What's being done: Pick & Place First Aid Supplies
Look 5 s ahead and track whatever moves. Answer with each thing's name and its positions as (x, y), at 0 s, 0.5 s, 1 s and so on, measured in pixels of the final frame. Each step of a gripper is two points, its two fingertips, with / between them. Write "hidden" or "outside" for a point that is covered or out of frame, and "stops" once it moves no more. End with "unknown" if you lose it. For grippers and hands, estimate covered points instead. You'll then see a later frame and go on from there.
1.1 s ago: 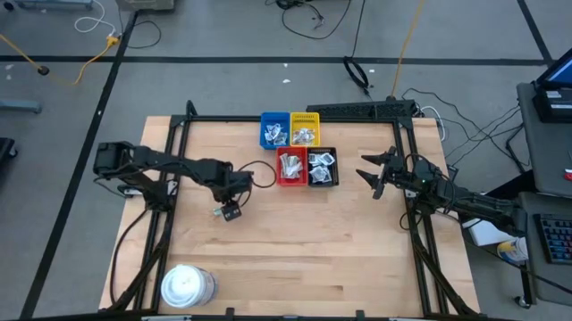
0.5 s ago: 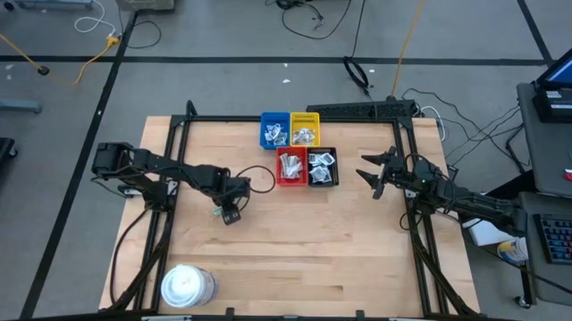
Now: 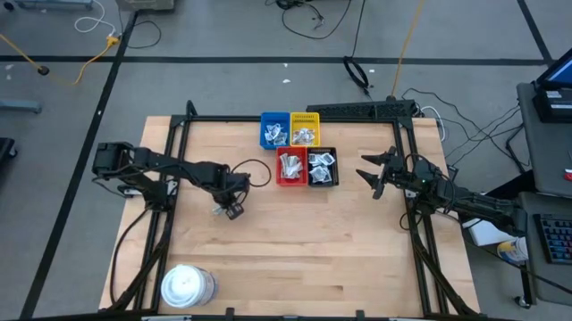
small teal and white packet: (221, 208) (230, 200) (233, 191) (253, 178) (271, 168) (282, 163) (285, 164) stops
robot's left gripper: (227, 205)/(227, 205) (234, 194)/(234, 195) (235, 182)/(235, 182) (254, 174)/(254, 174) (279, 158)/(279, 158) (286, 158)/(286, 158) (286, 157)/(291, 158) (285, 156)/(299, 161) (278, 152)/(286, 165) (255, 161)/(259, 176) (235, 169)/(237, 186)

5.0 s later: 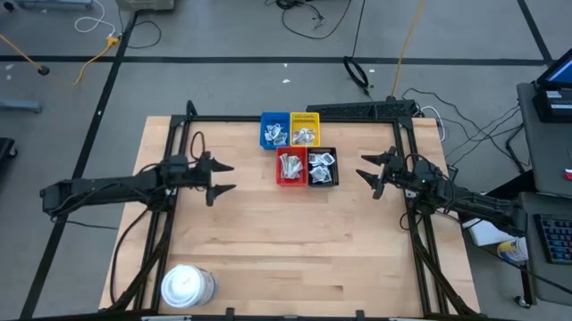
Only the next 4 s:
robot's left gripper: (235, 169)/(237, 186) (229, 163)/(232, 180) (222, 156)/(227, 173) stops

